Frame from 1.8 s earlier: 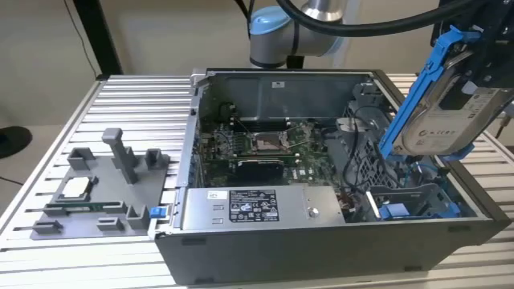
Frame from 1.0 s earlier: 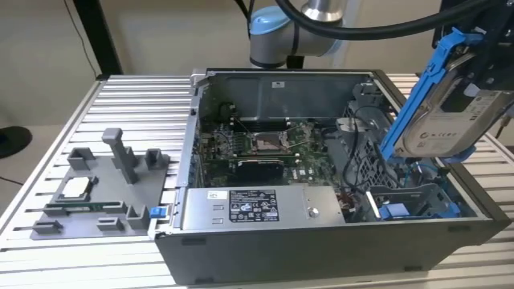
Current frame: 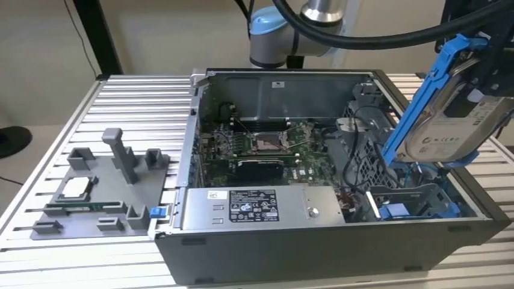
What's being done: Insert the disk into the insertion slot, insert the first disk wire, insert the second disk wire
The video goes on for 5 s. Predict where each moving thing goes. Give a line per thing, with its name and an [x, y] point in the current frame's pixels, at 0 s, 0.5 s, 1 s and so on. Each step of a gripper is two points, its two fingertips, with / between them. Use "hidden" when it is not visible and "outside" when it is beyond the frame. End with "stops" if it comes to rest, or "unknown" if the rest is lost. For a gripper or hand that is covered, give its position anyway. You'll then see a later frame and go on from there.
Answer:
hard disk in blue caddy: [452, 108] [452, 108] [452, 108] [452, 114] [451, 120] [451, 128] [451, 136] [451, 144] [448, 148] [443, 152] [439, 155]
gripper: [445, 108]/[445, 108] [445, 108]/[445, 108] [445, 108]/[445, 108] [445, 109]/[445, 109] [446, 119]/[446, 119] [451, 133]/[451, 133] [452, 140]/[452, 140] [450, 145]/[450, 145] [445, 150]/[445, 150] [440, 154]/[440, 154] [435, 155]/[435, 155]

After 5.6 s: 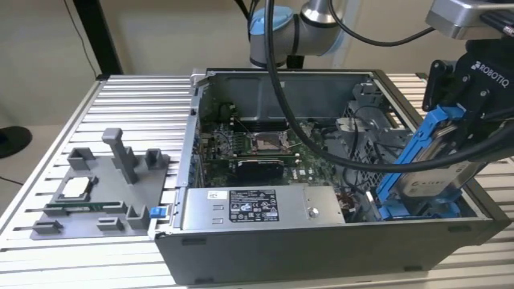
hard disk in blue caddy: [434, 160] [430, 163] [428, 165] [425, 169] [423, 172] [422, 176] [421, 179] [420, 183] stops
gripper: [431, 158]/[431, 158] [428, 160]/[428, 160] [424, 162]/[424, 162] [421, 166]/[421, 166] [417, 170]/[417, 170] [416, 172]/[416, 172] [416, 172]/[416, 172] [416, 172]/[416, 172] [405, 143]/[440, 193] stops

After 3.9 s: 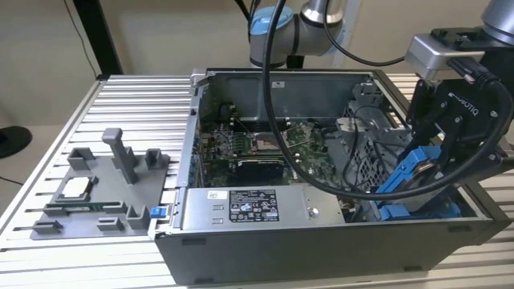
hard disk in blue caddy: [419, 185] [420, 186] [420, 186] [419, 185] [417, 180] [417, 177] [418, 175] [418, 175] [416, 177] [409, 188] [402, 199]
gripper: [405, 143]/[440, 193] [404, 142]/[439, 192] [404, 142]/[439, 191] [413, 166]/[418, 173] [417, 165]/[417, 165] [420, 160]/[420, 160] [421, 156]/[421, 156] [421, 154]/[421, 154] [416, 157]/[416, 157] [413, 159]/[413, 159] [403, 128]/[439, 176]

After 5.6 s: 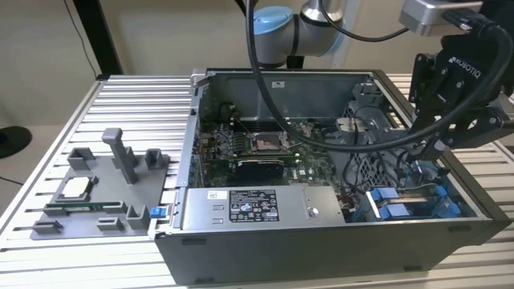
gripper: [407, 119]/[444, 166] [403, 119]/[439, 165] [401, 124]/[439, 169] [399, 126]/[440, 170] [400, 127]/[442, 171] [402, 127]/[446, 171] [403, 129]/[448, 173] [403, 130]/[448, 173] [402, 129]/[446, 172] [401, 129]/[445, 172] [398, 129]/[442, 172]

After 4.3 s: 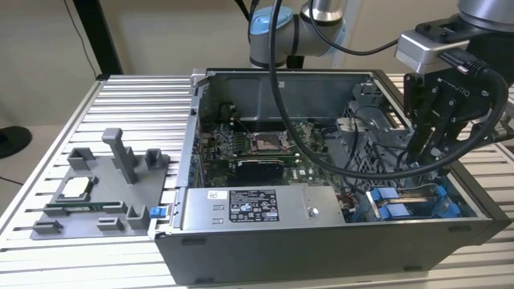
gripper: [402, 129]/[446, 172] [399, 129]/[442, 172] [399, 129]/[442, 173] [399, 130]/[441, 173] [414, 155]/[414, 155] [414, 155]/[414, 155] [415, 153]/[415, 153] [415, 152]/[415, 152] [415, 152]/[415, 152] [417, 154]/[417, 154] [420, 159]/[420, 159]

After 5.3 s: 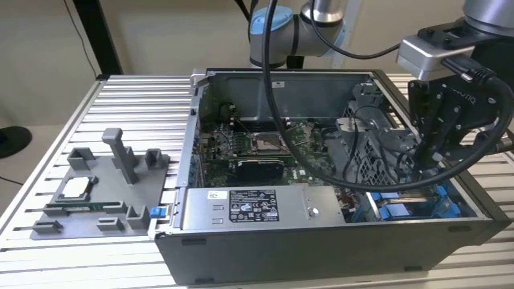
gripper: [422, 162]/[422, 162] [425, 167]/[425, 167] [428, 172]/[428, 172] [429, 176]/[429, 176] [429, 179]/[429, 179] [429, 180]/[429, 180] [429, 181]/[429, 181] [429, 184]/[429, 184] [428, 187]/[428, 187] stops

